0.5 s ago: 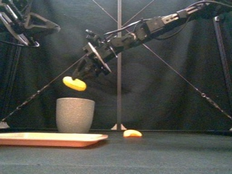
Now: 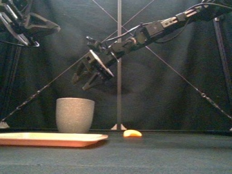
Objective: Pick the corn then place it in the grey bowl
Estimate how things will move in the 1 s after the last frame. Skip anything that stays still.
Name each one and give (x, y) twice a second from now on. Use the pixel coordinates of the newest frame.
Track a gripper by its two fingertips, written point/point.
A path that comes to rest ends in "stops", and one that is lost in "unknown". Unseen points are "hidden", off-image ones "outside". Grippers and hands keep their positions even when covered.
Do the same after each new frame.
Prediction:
right gripper: (73, 82)/(84, 89) (95, 31)/(99, 44) (151, 12)/(152, 13)

